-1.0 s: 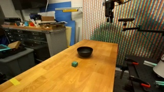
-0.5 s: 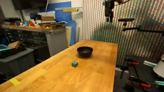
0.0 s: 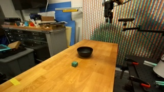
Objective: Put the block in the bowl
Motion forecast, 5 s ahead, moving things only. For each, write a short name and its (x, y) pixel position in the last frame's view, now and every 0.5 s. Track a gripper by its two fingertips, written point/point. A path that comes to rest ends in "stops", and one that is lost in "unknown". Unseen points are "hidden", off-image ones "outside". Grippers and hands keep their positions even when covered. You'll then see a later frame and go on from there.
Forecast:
green block: (75, 64) (75, 64) (75, 64) (75, 64) (75, 64) (75, 64) (75, 64) (75, 64) (76, 61) (77, 53) (79, 46)
gripper: (111, 23)/(107, 23) (103, 27)/(100, 27) (93, 34)/(89, 35) (87, 41)/(84, 44) (81, 47)/(77, 51) (79, 53)/(75, 58) (78, 58)/(73, 63) (78, 62)/(75, 66) (77, 62)/(75, 64) (75, 53)/(73, 55) (78, 44)/(76, 45)

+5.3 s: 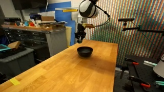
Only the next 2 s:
green block: (80, 41) (82, 45) (83, 49) (83, 50) hidden
gripper: (81, 42)/(78, 43) (84, 45)/(81, 45) (84, 49)/(82, 49) (84, 50)/(81, 51) (87, 50)/(82, 51)

